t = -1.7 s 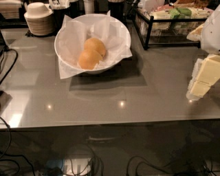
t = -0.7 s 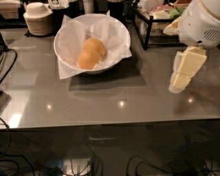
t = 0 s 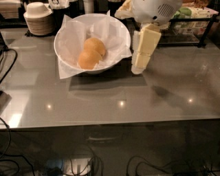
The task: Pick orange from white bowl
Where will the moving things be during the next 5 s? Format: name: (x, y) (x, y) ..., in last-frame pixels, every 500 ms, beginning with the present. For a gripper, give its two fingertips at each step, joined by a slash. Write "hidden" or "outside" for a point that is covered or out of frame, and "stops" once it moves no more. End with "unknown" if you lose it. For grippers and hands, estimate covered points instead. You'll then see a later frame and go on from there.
robot gripper: (136, 72)/(115, 16) (111, 70)/(94, 15) (95, 71)/(82, 20) (86, 70)/(76, 24) (82, 65)/(74, 20) (83, 63)/(77, 22) (85, 61)/(79, 24) (85, 57)/(81, 28) (85, 59)/(82, 32) (87, 64)/(84, 37) (88, 65)/(86, 37)

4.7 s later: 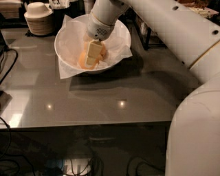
robot gripper: (88, 66)/(85, 39) (87, 64)/(86, 37) (87, 62)/(87, 35) (86, 60)/(88, 34) (86, 58)/(89, 37) (86, 56)/(90, 39) (89, 52)/(90, 39) (84, 61)/(90, 36) (78, 63)/(89, 32) (71, 58)/(86, 30) (70, 57)/(86, 29)

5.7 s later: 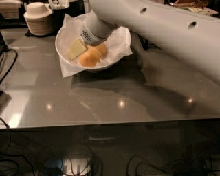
robot gripper: (69, 59)/(85, 34) (68, 62)/(85, 38) (76, 56)/(92, 34) (81, 48)/(96, 28) (77, 43)/(93, 23) (71, 50)/(88, 29) (73, 58)/(89, 37) (76, 62)/(93, 43) (78, 63)/(95, 45) (79, 63)/(95, 46) (77, 62)/(94, 44)

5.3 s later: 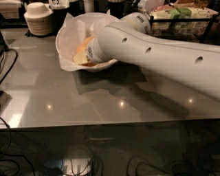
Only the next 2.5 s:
orange: (88, 54) (88, 44) (93, 36) (93, 33) (86, 28) (96, 49)
robot gripper: (76, 61)/(92, 43) (76, 54)/(94, 37) (81, 46)/(101, 32) (78, 44)/(104, 28) (67, 43)/(100, 24) (78, 65)/(112, 39)

